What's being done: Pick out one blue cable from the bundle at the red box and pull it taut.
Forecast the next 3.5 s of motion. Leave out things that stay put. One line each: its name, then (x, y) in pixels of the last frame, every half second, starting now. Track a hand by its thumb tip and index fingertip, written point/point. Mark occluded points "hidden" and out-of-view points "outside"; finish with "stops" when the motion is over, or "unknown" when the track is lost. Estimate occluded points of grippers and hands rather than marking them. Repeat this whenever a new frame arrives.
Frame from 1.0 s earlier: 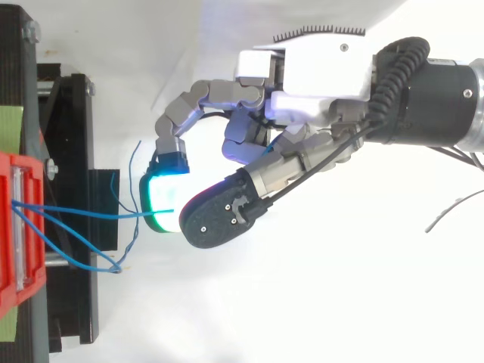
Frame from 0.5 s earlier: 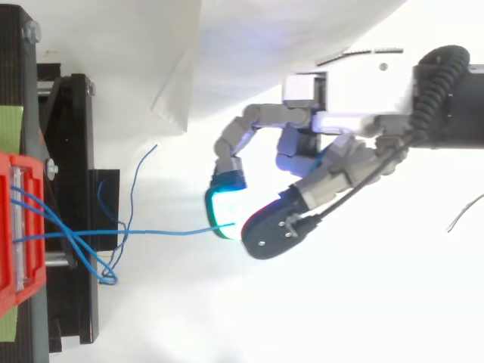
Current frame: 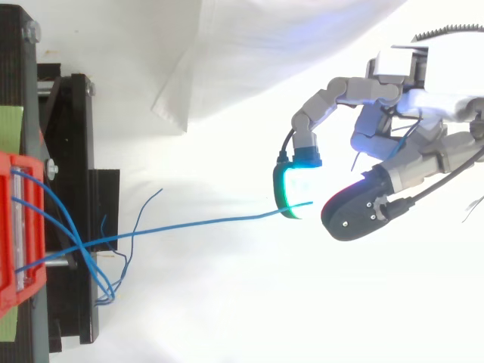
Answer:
robot hand: (302, 213)/(327, 219) (293, 216)/(323, 228) stops

